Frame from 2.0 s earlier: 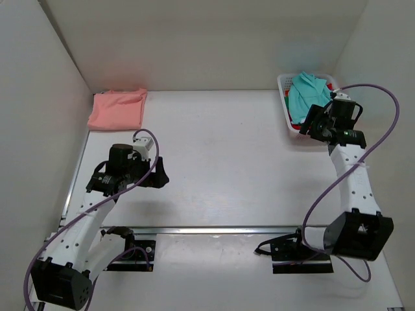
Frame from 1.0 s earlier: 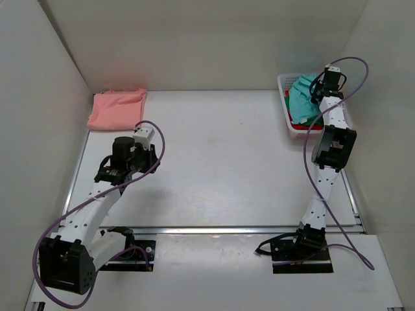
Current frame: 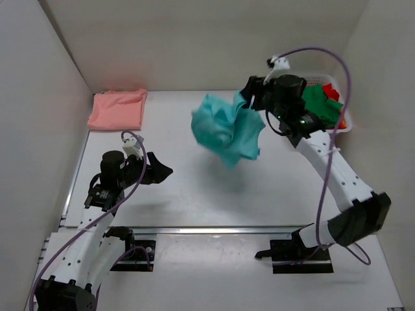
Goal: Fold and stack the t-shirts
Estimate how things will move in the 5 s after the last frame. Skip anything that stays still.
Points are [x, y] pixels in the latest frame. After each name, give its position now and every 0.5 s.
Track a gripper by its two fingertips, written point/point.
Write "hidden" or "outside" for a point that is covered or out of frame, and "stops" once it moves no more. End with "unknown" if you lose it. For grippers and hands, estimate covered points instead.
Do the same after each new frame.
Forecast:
teal t-shirt: [228, 128] [219, 161] [219, 161] [220, 158] [220, 97] [239, 117] [249, 86] [216, 97] [192, 128] stops
robot's left gripper: [160, 169]/[172, 169] [184, 173]/[191, 173] [197, 150]/[207, 150] [201, 148]/[201, 148] [177, 67]/[177, 67] [201, 66]/[201, 66] [211, 51]/[211, 51] [174, 52]/[176, 51] [123, 94]/[129, 89] [183, 164]/[190, 161] [183, 163]/[190, 159]
robot's right gripper: [239, 94]/[254, 93] [254, 147]/[258, 147] [250, 162]/[262, 163] [256, 153]/[257, 153] [288, 78]/[290, 77] [291, 74]/[293, 73] [293, 51]/[295, 50] [220, 113]/[222, 112] [185, 164]/[193, 157] [249, 131]/[258, 132] [253, 135]/[262, 136]

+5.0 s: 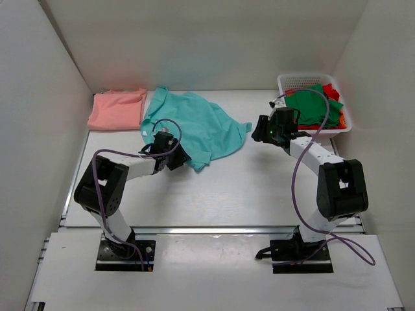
teal t-shirt: [192, 128] [192, 128] [192, 128] [193, 128] [192, 129] [191, 130] [194, 120] [201, 105] [201, 120] [200, 94] [205, 89]
robot's left gripper: [183, 163]/[190, 158] [182, 159]/[186, 157] [178, 154]/[178, 154] [172, 152]/[172, 152] [159, 144]/[159, 144] [159, 152]/[159, 152] [148, 140]/[148, 140] [109, 62]/[109, 62] [126, 67]/[126, 67] [132, 39]/[132, 39] [145, 99]/[145, 99]
robot's right gripper: [253, 135]/[261, 136] [254, 135]/[262, 136] [250, 131]/[257, 132] [241, 120]/[248, 121] [246, 128]/[253, 130] [243, 139]/[252, 142] [253, 123]/[254, 124] [275, 63]/[277, 63] [278, 65]/[279, 65] [267, 42]/[269, 42] [276, 92]/[278, 92]

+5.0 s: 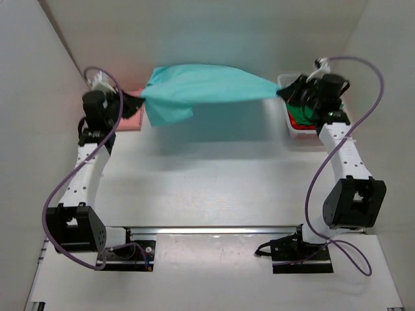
teal t-shirt: [205, 88] [213, 155] [214, 165] [214, 155] [209, 111] [207, 130] [205, 162] stops
robot's left gripper: [145, 99]/[145, 99] [155, 166]/[155, 166] [158, 183]/[158, 183] [152, 132]/[152, 132] [130, 57]/[130, 57] [153, 150]/[153, 150] [159, 186]/[159, 186] [154, 192]/[154, 192] [153, 196]/[153, 196] [148, 192]/[148, 192] [144, 184]/[147, 181]
robot's right gripper: [276, 92]/[278, 92] [266, 169]/[267, 170] [270, 187]/[271, 188] [271, 134]/[272, 135] [280, 57]/[282, 57] [267, 150]/[269, 151] [270, 186]/[271, 187] [267, 180]/[268, 181] [262, 170]/[263, 171] [262, 160]/[263, 161] [256, 153]/[268, 159]

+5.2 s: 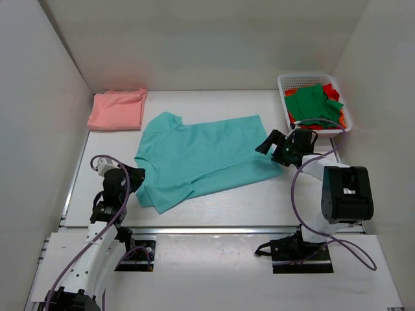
teal t-shirt: [204, 160] [204, 160] [204, 160] [206, 165] [209, 168] [209, 167] [209, 167] [207, 166] [206, 166] [203, 165] [202, 165]
robot's left gripper: [140, 173]/[143, 169] [143, 178]/[147, 176] [152, 181]/[156, 179] [149, 180]/[153, 178] [156, 178]/[160, 176] [166, 157]/[168, 156] [166, 154]/[169, 153] [165, 154]/[167, 153] [163, 153]/[166, 152] [158, 155]/[160, 153] [158, 154]/[160, 153]
robot's right gripper: [256, 149]/[272, 158] [259, 150]/[274, 154] [260, 162]/[262, 162] [260, 186]/[262, 187] [258, 186]/[277, 192] [266, 184]/[273, 185] [266, 179]/[279, 182] [270, 181]/[282, 183] [273, 183]/[275, 184] [269, 187]/[278, 189] [270, 188]/[277, 190]

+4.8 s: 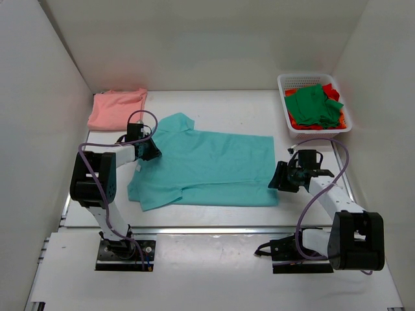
robot's left gripper: [158, 154]/[160, 153] [158, 154]/[160, 153] [158, 154]/[160, 153] [158, 154]/[160, 153] [156, 155]/[158, 153] [156, 151]/[161, 148] [150, 108]/[158, 105] [154, 117]/[163, 116] [163, 121]/[163, 121] [163, 125]/[163, 125] [162, 125]/[162, 125]
robot's right gripper: [270, 186]/[279, 188] [270, 189]/[277, 191] [270, 192]/[273, 193] [269, 198]/[271, 198] [272, 202]/[274, 203] [263, 187]/[286, 192] [268, 161]/[269, 162] [263, 155]/[265, 156] [264, 147]/[271, 150] [264, 136]/[273, 139] [261, 135]/[270, 138]

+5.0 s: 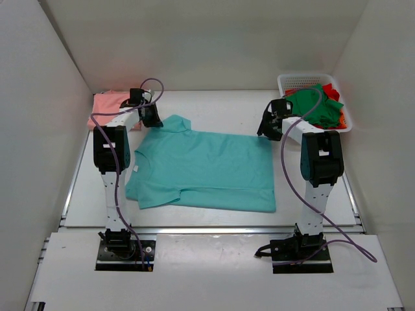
teal t-shirt: [200, 167] [200, 167] [200, 169] [200, 176] [200, 180] [200, 181] [200, 182] [201, 181] [204, 171] [205, 164] [200, 162]
robot's left gripper: [162, 125]/[162, 125] [161, 125]/[161, 125] [156, 128]/[156, 128] [151, 141]/[151, 141] [147, 162]/[147, 162] [143, 167]/[143, 167] [143, 169]/[144, 168] [154, 169]/[157, 168] [172, 153]/[172, 153] [196, 124]/[196, 124] [201, 120]/[202, 120]
robot's right gripper: [261, 135]/[270, 138] [268, 138]/[270, 139] [269, 137]/[271, 138] [270, 155]/[272, 156] [269, 172]/[270, 173] [269, 179]/[270, 180] [270, 182]/[274, 183] [266, 170]/[269, 170] [258, 172]/[261, 173] [234, 199]/[236, 200] [211, 205]/[213, 205]

